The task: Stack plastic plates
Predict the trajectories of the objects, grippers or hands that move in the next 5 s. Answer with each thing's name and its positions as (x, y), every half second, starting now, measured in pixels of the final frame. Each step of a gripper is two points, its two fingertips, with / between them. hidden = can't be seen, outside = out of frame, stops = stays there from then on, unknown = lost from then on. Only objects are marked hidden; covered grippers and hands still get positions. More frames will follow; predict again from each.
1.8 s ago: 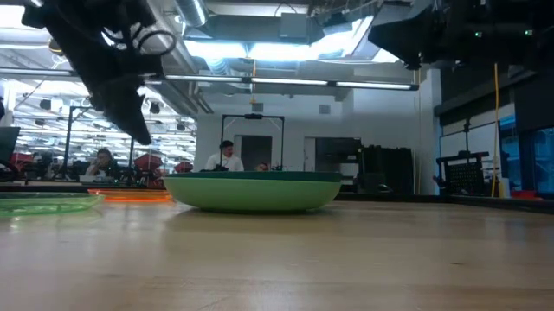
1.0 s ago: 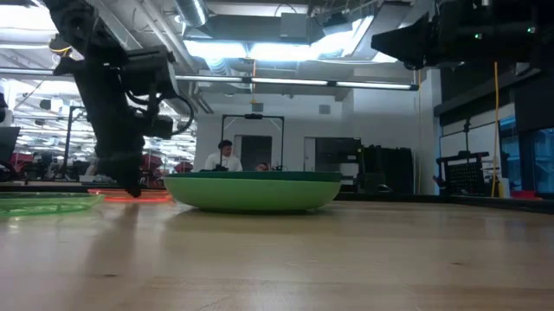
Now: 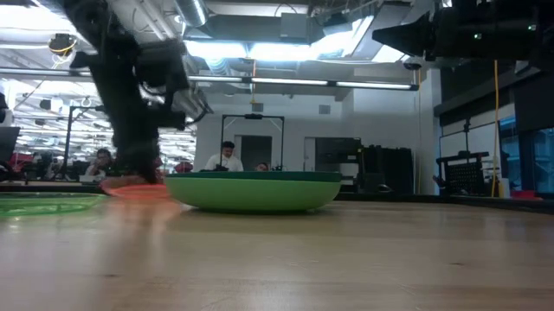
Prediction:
translucent orange plate: (143, 187) (205, 161) (267, 134) (264, 155) hidden hidden hidden hidden hidden hidden hidden
translucent green plate: (40, 203) (40, 203) (40, 203) (40, 203) (40, 203) (40, 203) (40, 203) (40, 203) (38, 203) (51, 189) (121, 150)
left gripper: (154, 182)/(151, 181) (209, 146)/(206, 145) (264, 109)/(261, 110) (267, 141)/(263, 142) (255, 129)/(249, 129) (169, 145)/(162, 144) (94, 168)/(84, 168) (83, 204)/(72, 196) (79, 212)/(74, 206) (66, 188)/(63, 185) (125, 143)/(123, 142)

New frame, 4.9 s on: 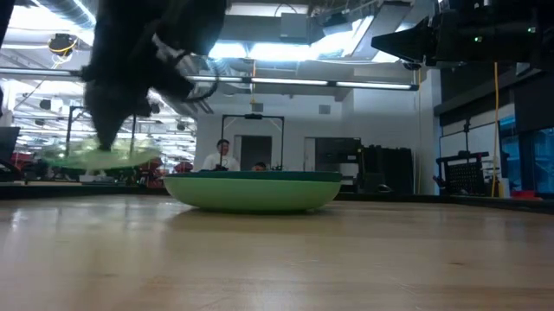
translucent green plate: (100, 154) (205, 133) (274, 130) (275, 148) (267, 155) hidden hidden hidden hidden hidden hidden
left gripper: (106, 149)/(104, 147) (202, 123)/(199, 123) (265, 115)/(261, 116) (265, 136)/(262, 137) (256, 143)/(252, 144) (261, 129)/(254, 129) (265, 114)/(257, 115) (254, 127)/(245, 128) (238, 147)/(229, 147) (233, 162)/(222, 164) (235, 180)/(224, 181)

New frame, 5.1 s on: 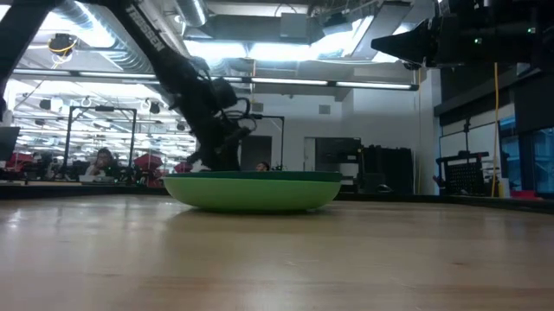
translucent teal plate: hidden hidden hidden hidden hidden (268, 145) (272, 151) (265, 159) hidden hidden hidden
left gripper: (236, 184)/(224, 185) (235, 196)/(226, 194) (234, 197)/(230, 196) (235, 194)/(232, 193) (243, 173)/(239, 173) (250, 136)/(246, 137) (257, 138)/(254, 139) (253, 140)/(248, 141) (241, 128)/(235, 131) (174, 114)/(169, 116) (113, 96)/(108, 97)

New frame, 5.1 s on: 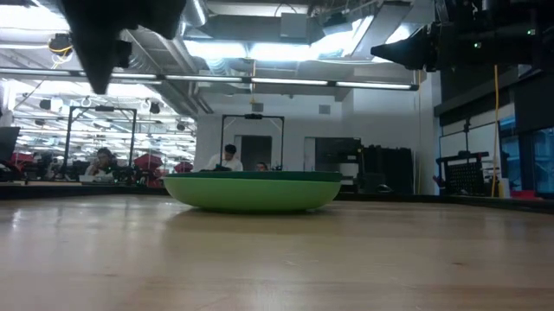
left gripper: (101, 92)/(97, 93) (93, 87)/(57, 95) (80, 87)/(31, 104) (51, 83)/(12, 106) (23, 72)/(0, 95) outside outside outside outside outside outside

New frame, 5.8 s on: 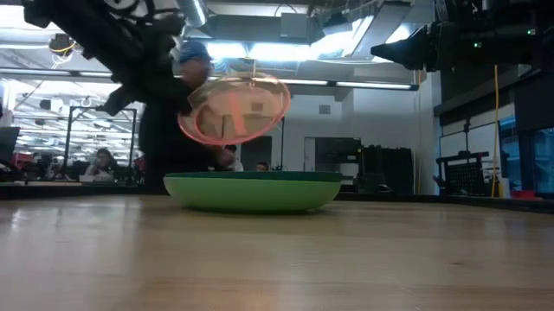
translucent orange plate: (234, 109) (255, 141) (260, 158) hidden hidden hidden hidden hidden hidden hidden hidden
left gripper: (191, 111)/(188, 113) (213, 142)/(209, 144) (223, 122)/(216, 128) (229, 98)/(223, 107) (209, 90)/(204, 98) (182, 85)/(177, 91) (155, 80)/(150, 85) (147, 76)/(143, 81) (145, 72)/(141, 77) stops
right gripper: (372, 48)/(370, 54) (372, 48)/(370, 54) (372, 50)/(370, 56) (369, 49)/(368, 60) (383, 58)/(382, 69) (401, 70)/(401, 78) (420, 82)/(419, 87) (423, 91)/(422, 96) (422, 99)/(422, 105) (430, 84)/(429, 88) (432, 84)/(431, 89)

